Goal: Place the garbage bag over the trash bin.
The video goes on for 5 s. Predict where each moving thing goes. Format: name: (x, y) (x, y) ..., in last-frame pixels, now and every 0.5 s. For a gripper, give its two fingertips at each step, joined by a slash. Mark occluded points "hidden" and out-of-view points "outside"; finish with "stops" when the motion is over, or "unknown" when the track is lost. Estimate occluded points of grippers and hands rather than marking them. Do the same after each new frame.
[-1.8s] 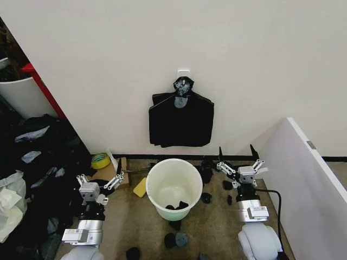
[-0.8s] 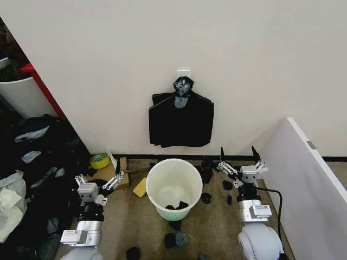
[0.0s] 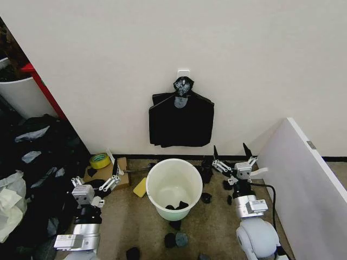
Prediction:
black garbage bag: (182, 118) (182, 118) (181, 118) (181, 118) (181, 118) (181, 118) (181, 118) (181, 118) (182, 119) (182, 122) (181, 126)
robot's right gripper: (241, 144)/(216, 147) (223, 136)/(202, 136) (196, 119)/(181, 117) (182, 105)/(170, 103) (180, 104)/(167, 103) (183, 109)/(170, 108) (184, 103)/(172, 102) (183, 101)/(181, 101) (181, 116)/(181, 116) (178, 142)/(178, 142) (173, 166)/(173, 167)

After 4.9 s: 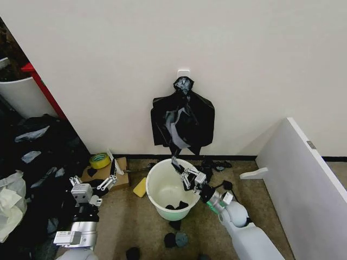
black garbage bag: (182, 126) (181, 128) (179, 132) (181, 131) (182, 131) (181, 132) (181, 134) (181, 134) (182, 134) (183, 133) (184, 131)
robot's left gripper: (85, 161)/(113, 160) (85, 160)/(113, 160) (85, 161)/(113, 160) (85, 161)/(113, 160) (85, 160)/(114, 160) (85, 160)/(113, 160) (86, 160)/(113, 159) (86, 160)/(113, 159) (86, 160)/(114, 160) (92, 147)/(119, 149) (120, 129)/(141, 142)
robot's right gripper: (173, 164)/(173, 164) (172, 179)/(172, 179) (174, 190)/(174, 190) (178, 177)/(177, 178) (195, 162)/(187, 174) (208, 144)/(189, 159) (197, 147)/(187, 158) (203, 143)/(196, 150) (202, 147)/(199, 150) (197, 143)/(197, 144) (194, 140)/(194, 140)

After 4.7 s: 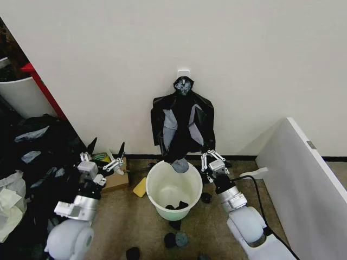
black garbage bag: (184, 133) (183, 129) (183, 129) (184, 130) (181, 135) (177, 139) (174, 144) (177, 141) (178, 139) (176, 152) (176, 167)
robot's left gripper: (99, 138)/(124, 143) (132, 127)/(151, 141) (150, 127)/(166, 141) (162, 129)/(168, 135) (155, 131)/(155, 131) (136, 146)/(136, 146) (141, 142)/(141, 142) (143, 133)/(143, 133) (143, 127)/(143, 127) (145, 137)/(145, 137) (146, 151)/(147, 151)
robot's right gripper: (199, 140)/(199, 141) (193, 139)/(192, 140) (191, 139)/(191, 139) (192, 139)/(192, 139) (196, 140)/(196, 140) (196, 171)/(196, 171) (204, 158)/(204, 159) (210, 146)/(210, 146) (214, 142)/(213, 142) (207, 153)/(207, 153) (202, 166)/(202, 166)

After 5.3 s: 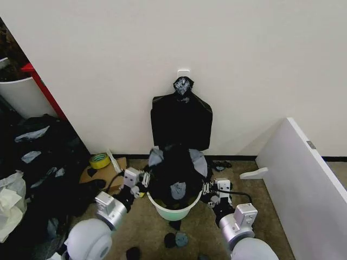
black garbage bag: (177, 177) (174, 185) (173, 187) (171, 190) (170, 193) (171, 196) (170, 197) (171, 201) (170, 199) (173, 199) (174, 199)
robot's left gripper: (154, 165)/(154, 165) (149, 177)/(149, 177) (150, 182)/(150, 182) (145, 192)/(145, 192) (146, 202)/(146, 202) (141, 208)/(141, 208) (139, 209)/(139, 209) (139, 211)/(139, 211) (133, 212)/(138, 216) (120, 214)/(137, 224) (115, 210)/(138, 221)
robot's right gripper: (202, 175)/(201, 175) (199, 193)/(199, 193) (200, 203)/(199, 203) (198, 208)/(198, 208) (200, 212)/(200, 212) (200, 213)/(200, 213) (202, 207)/(202, 207) (202, 209)/(202, 209) (203, 208)/(196, 211) (208, 218)/(189, 228) (211, 200)/(187, 210)

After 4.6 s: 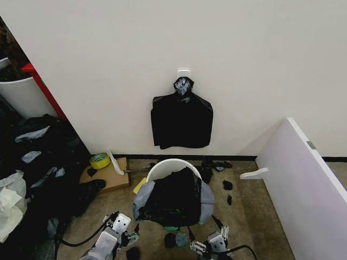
black garbage bag: (174, 199) (174, 199) (174, 199) (174, 199) (174, 199) (175, 199) (176, 198) (177, 199) (170, 197) (168, 191) (169, 188)
pale green trash bin: (174, 188) (174, 188) (174, 188) (174, 188) (174, 188) (174, 188) (174, 188) (175, 188) (178, 188) (182, 189) (183, 191)
robot's left gripper: (118, 213)/(138, 225) (115, 207)/(138, 218) (122, 171)/(147, 174) (105, 149)/(131, 148) (96, 151)/(122, 148) (99, 154)/(124, 150) (98, 156)/(123, 152) (98, 157)/(123, 153) (97, 157)/(123, 152) (97, 155)/(123, 151) (94, 155)/(120, 151)
robot's right gripper: (209, 218)/(188, 229) (212, 195)/(187, 206) (204, 150)/(185, 159) (194, 149)/(183, 164) (193, 144)/(182, 156) (186, 152)/(178, 167) (183, 160)/(179, 168) (186, 163)/(185, 164) (200, 175)/(199, 176) (209, 186)/(208, 185) (207, 197)/(207, 197)

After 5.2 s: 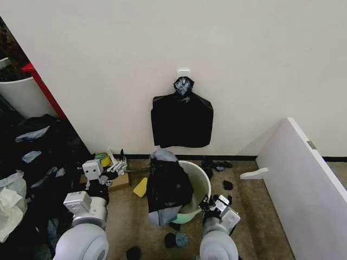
black garbage bag: (168, 187) (168, 187) (168, 187) (169, 188) (173, 191) (174, 191) (173, 191) (173, 191) (172, 190) stops
pale green trash bin: (182, 191) (182, 191) (182, 191) (182, 191) (182, 191) (182, 191) (182, 191) (181, 191) (180, 191) (174, 190) (170, 192)
robot's left gripper: (95, 155)/(121, 151) (99, 168)/(123, 164) (97, 175)/(120, 172) (86, 172)/(110, 168) (104, 174)/(127, 173) (129, 177)/(149, 178) (153, 183)/(172, 184) (154, 181)/(169, 183) (157, 182)/(162, 183) (150, 177)/(151, 177) (149, 178)/(150, 178)
robot's right gripper: (209, 198)/(206, 195) (208, 171)/(193, 169) (201, 181)/(182, 186) (194, 186)/(187, 188) (197, 186)/(197, 186) (199, 184)/(199, 184) (198, 184)/(197, 184) (197, 183)/(197, 183) (196, 184)/(196, 184) (199, 181)/(199, 181) (208, 178)/(207, 178)

